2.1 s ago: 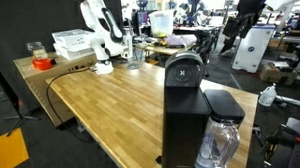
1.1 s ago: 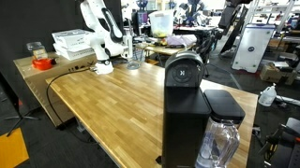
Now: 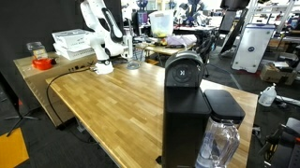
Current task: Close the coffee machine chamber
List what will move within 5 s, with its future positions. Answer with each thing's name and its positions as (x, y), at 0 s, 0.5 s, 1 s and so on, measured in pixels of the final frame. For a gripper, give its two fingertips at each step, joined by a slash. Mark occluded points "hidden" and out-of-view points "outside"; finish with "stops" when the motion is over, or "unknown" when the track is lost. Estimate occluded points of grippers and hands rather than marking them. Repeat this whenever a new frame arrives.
gripper: (218, 43)/(219, 46) (212, 49)/(219, 51) (212, 49)/(219, 50) (204, 41)/(215, 41) (190, 41)/(202, 41) (190, 40)/(202, 40) (179, 42)/(192, 42) (166, 43)/(178, 45) (166, 44)/(177, 45) (168, 41)/(173, 42) (170, 34)/(171, 34)

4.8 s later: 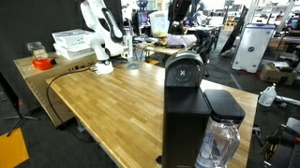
black coffee machine lid: (183, 70) (183, 70) (183, 70) (183, 70) (183, 70) (183, 70) (183, 70) (183, 70) (182, 71) (182, 71) (181, 76)
gripper: (170, 34)/(172, 34) (169, 38)/(169, 38) (170, 32)/(170, 32) (180, 42)/(180, 42) (191, 59)/(191, 59) (194, 61)/(194, 61) (192, 63)/(192, 63) (189, 62)/(189, 62) (186, 55)/(186, 55) (185, 55)/(185, 55) (184, 67)/(184, 67)

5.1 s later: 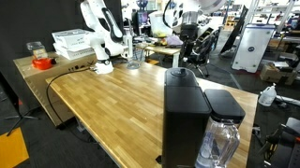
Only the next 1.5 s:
gripper: (183, 67)/(183, 67) (180, 62)/(180, 62) (192, 49)/(192, 49) (212, 51)/(213, 52)

